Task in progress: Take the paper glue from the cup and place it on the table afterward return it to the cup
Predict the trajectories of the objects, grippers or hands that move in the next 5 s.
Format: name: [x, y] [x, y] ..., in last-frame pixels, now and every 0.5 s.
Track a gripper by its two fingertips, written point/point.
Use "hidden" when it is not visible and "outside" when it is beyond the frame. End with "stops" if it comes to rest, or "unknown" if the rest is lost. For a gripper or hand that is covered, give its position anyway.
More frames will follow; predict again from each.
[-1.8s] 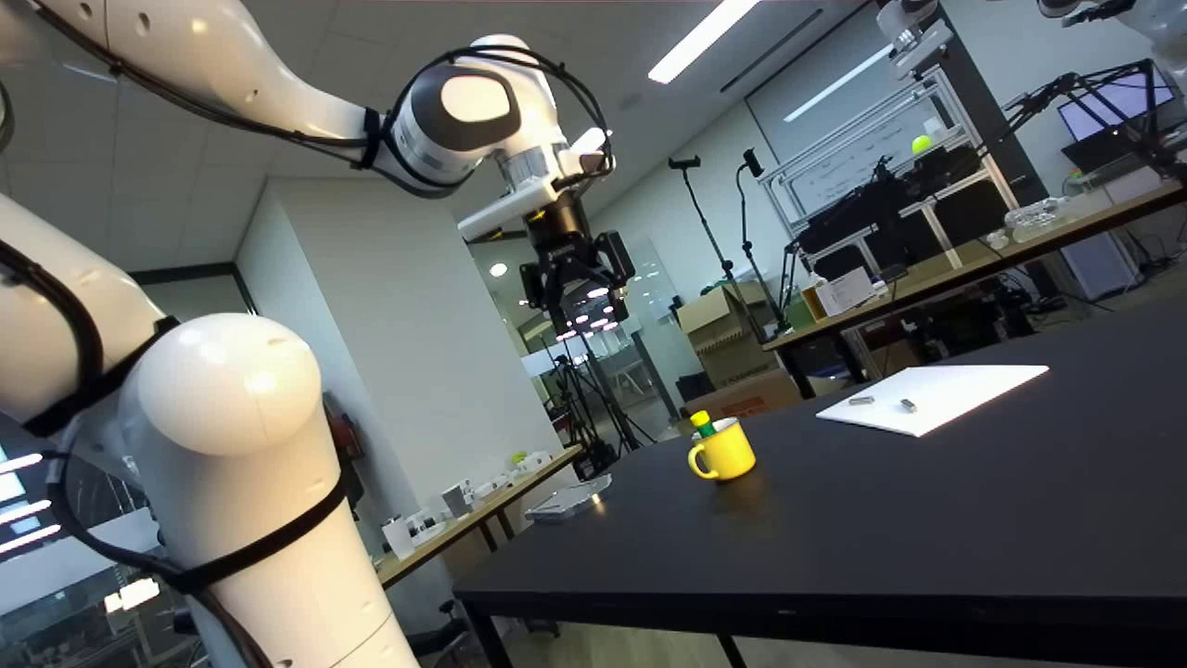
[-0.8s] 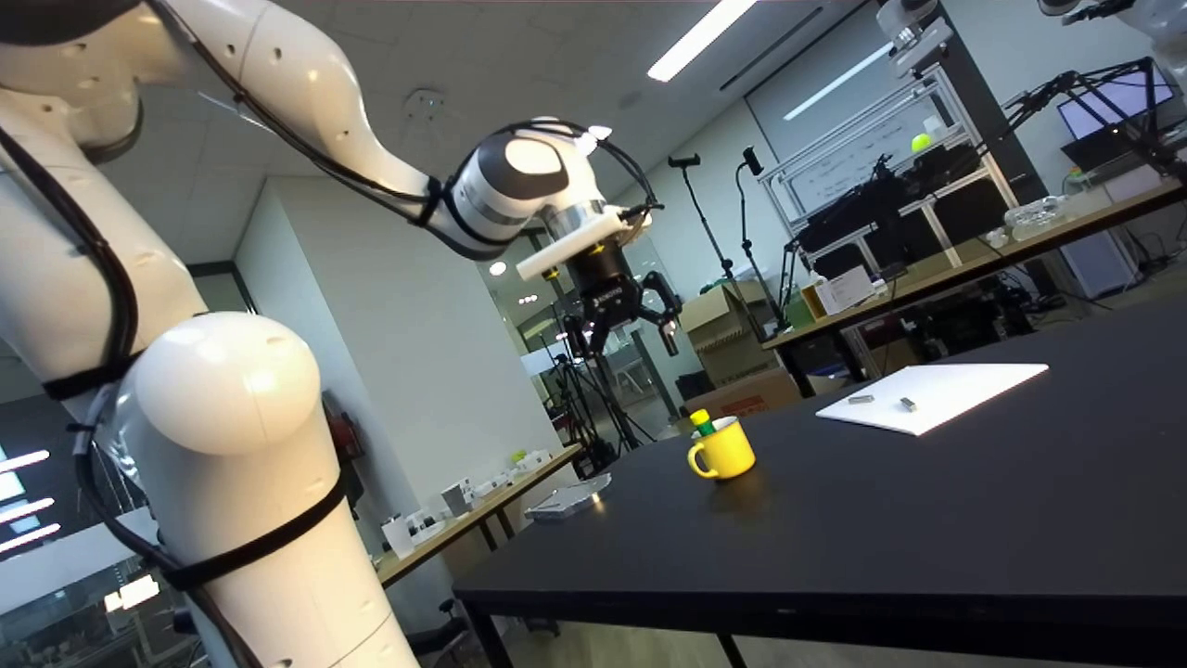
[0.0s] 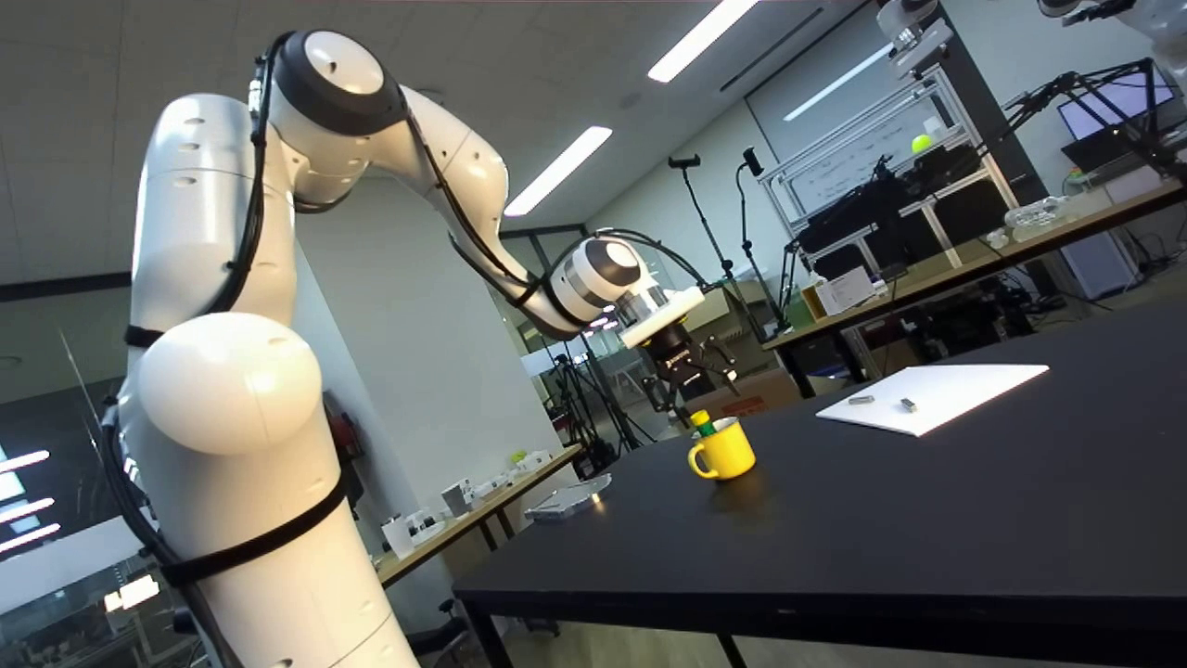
green and yellow glue stick: [714, 442] [714, 442] [714, 442] [714, 442] [716, 433] [729, 393] [742, 353] [775, 332] [846, 348] [905, 369] [948, 396]
gripper: [736, 397]/[691, 426] [739, 405]/[699, 432] [728, 407]/[688, 431] [719, 418]/[691, 433] [709, 424]/[693, 432] [708, 404]/[693, 412] [710, 348]/[695, 357] [774, 287]/[756, 300] [850, 299]/[828, 313] [906, 343]/[881, 352] [952, 366]/[922, 373]

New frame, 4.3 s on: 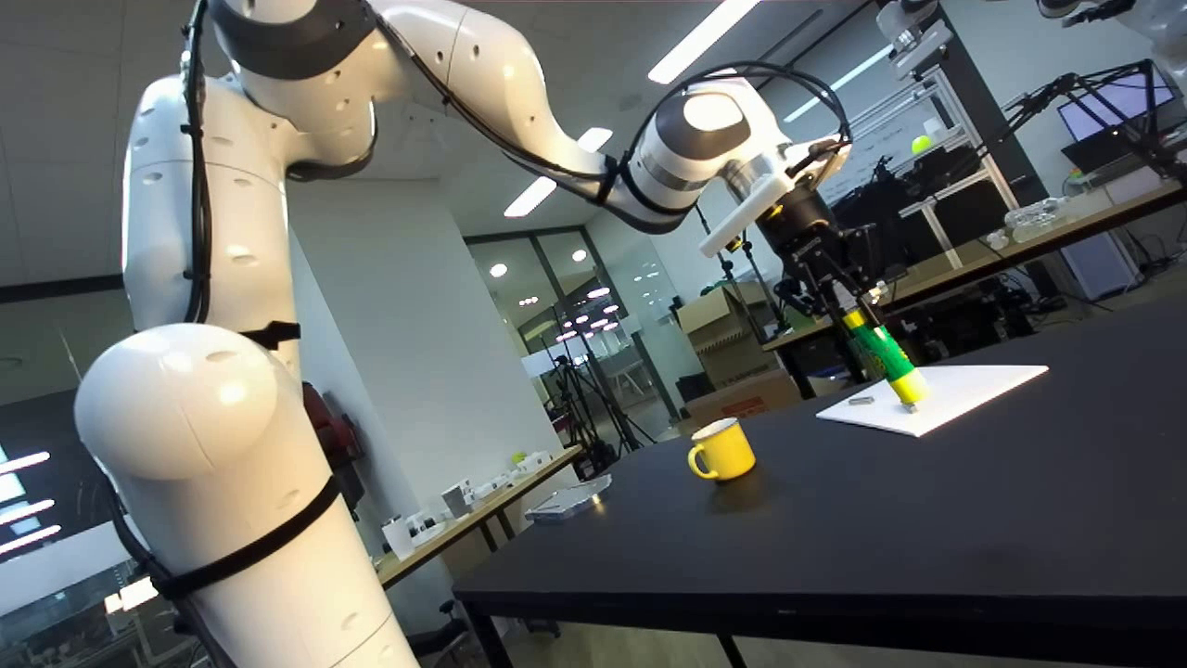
green and yellow glue stick: [885, 356] [928, 383] [972, 410] [1000, 434] [1009, 436] stops
gripper: [880, 322]/[856, 334] [933, 358]/[905, 366] [971, 377]/[940, 383] [1003, 400]/[968, 404] [1012, 387]/[947, 396] [939, 302]/[866, 335] [930, 301]/[858, 335] [950, 310]/[874, 341] [990, 344]/[908, 362] [1017, 349]/[935, 362] [1038, 364]/[956, 368]

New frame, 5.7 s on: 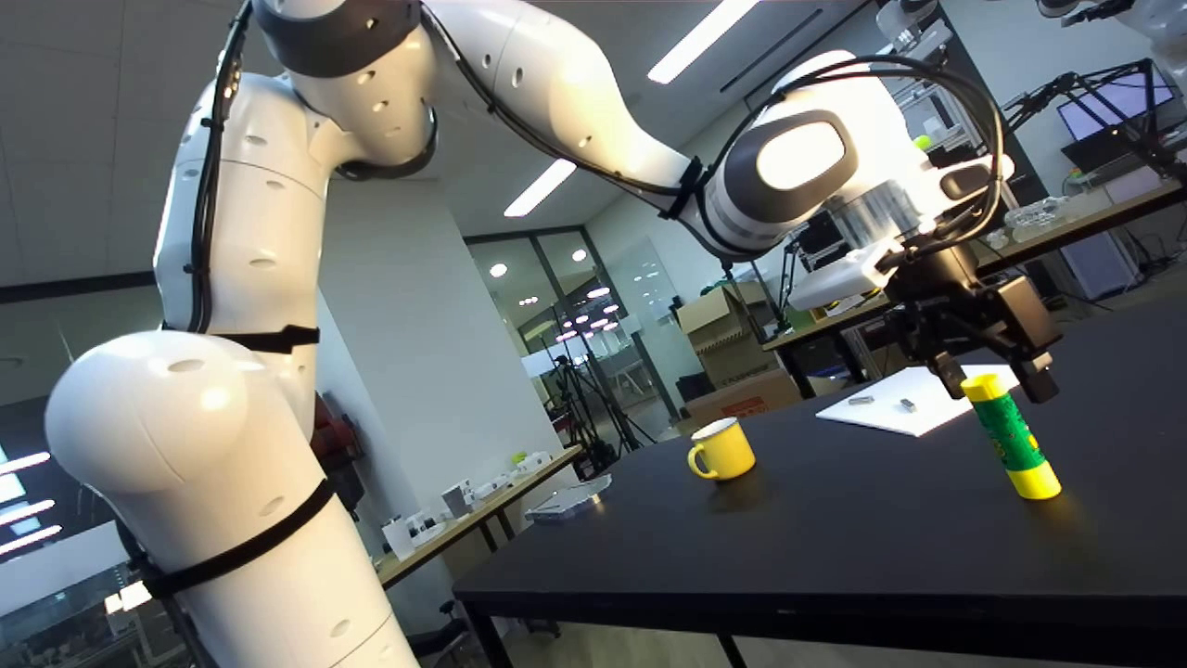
green and yellow glue stick: [1011, 436] [1008, 436] [973, 406] [889, 355] [786, 337] [717, 347] [723, 349] [723, 369] [716, 394] [710, 418] [711, 432]
gripper: [1047, 393]/[969, 393] [1016, 413]/[981, 411] [984, 395]/[957, 395] [901, 323]/[879, 328] [776, 318]/[759, 323] [720, 332]/[704, 337] [724, 331]/[708, 336] [725, 355]/[709, 359] [709, 378]/[694, 381] [708, 403]/[693, 406] [713, 416]/[698, 420]

